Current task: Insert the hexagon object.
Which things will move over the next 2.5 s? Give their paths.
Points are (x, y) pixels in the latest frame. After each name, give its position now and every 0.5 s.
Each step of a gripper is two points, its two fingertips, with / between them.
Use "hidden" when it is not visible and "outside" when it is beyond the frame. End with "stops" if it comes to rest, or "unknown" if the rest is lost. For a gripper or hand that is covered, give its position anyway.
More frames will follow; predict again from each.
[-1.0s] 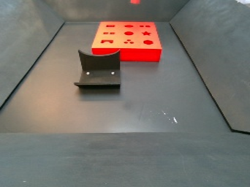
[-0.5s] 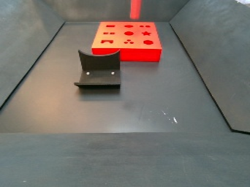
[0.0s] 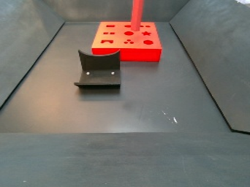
red hexagonal peg: (137, 10) (143, 14) (147, 14) (150, 20) (152, 21) (152, 22)
robot gripper: outside outside outside (146, 4)/(159, 4) (148, 5)/(161, 5) (147, 12)/(160, 12)

